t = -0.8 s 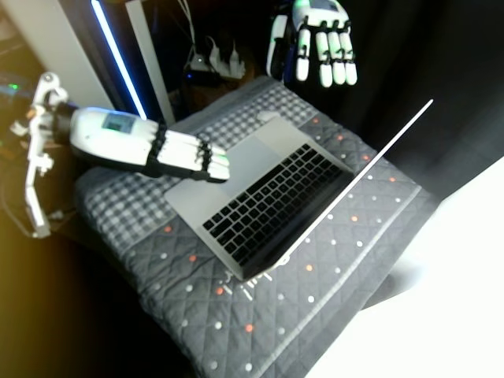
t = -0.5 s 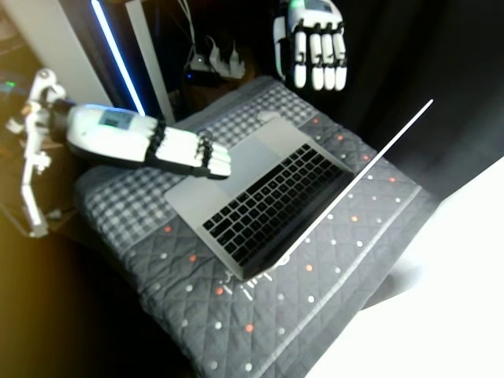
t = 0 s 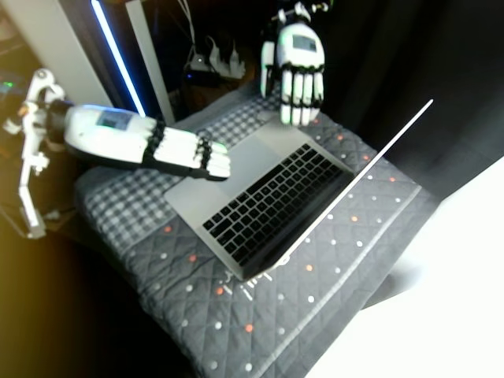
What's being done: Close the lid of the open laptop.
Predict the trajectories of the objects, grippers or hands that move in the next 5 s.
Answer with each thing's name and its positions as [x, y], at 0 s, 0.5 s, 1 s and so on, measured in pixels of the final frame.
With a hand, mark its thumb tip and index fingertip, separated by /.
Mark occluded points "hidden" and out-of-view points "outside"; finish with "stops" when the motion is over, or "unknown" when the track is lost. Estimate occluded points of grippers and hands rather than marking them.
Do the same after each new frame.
silver laptop: [274, 193] [274, 193] [274, 193] [273, 194] [272, 195] [274, 185] [265, 176] [255, 177] [254, 187] [256, 192] [256, 191]
left robot hand: [170, 147]/[225, 150] [178, 136]/[236, 140] [226, 120]/[299, 117] [268, 108]/[363, 101] [280, 153]/[371, 160] [259, 131]/[329, 145] [229, 117]/[281, 131] [199, 130]/[240, 142] [181, 146]/[216, 158] [175, 147]/[216, 156] [171, 130]/[232, 131]
right robot hand: [264, 96]/[286, 123] [256, 103]/[275, 132] [257, 104]/[275, 132] [257, 105]/[276, 133] [257, 106]/[276, 134] [258, 104]/[277, 133] [265, 98]/[287, 122] [290, 74]/[307, 82] [306, 58]/[319, 57] [309, 55]/[329, 54] [307, 52]/[343, 39]

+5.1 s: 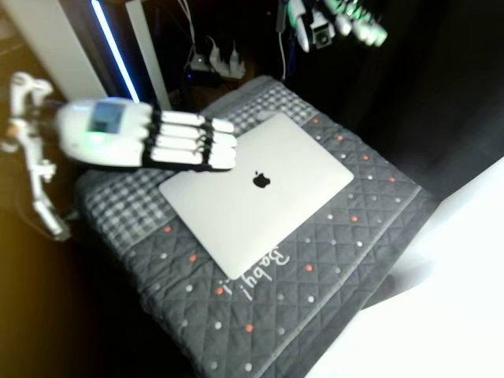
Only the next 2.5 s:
left robot hand: [169, 126]/[233, 127] [156, 110]/[232, 110] [143, 98]/[228, 95] [119, 92]/[209, 87] [91, 83]/[177, 72] [67, 75]/[150, 59]
right robot hand: [306, 50]/[345, 33] [305, 23]/[358, 0] [311, 12]/[366, 0] outside outside outside

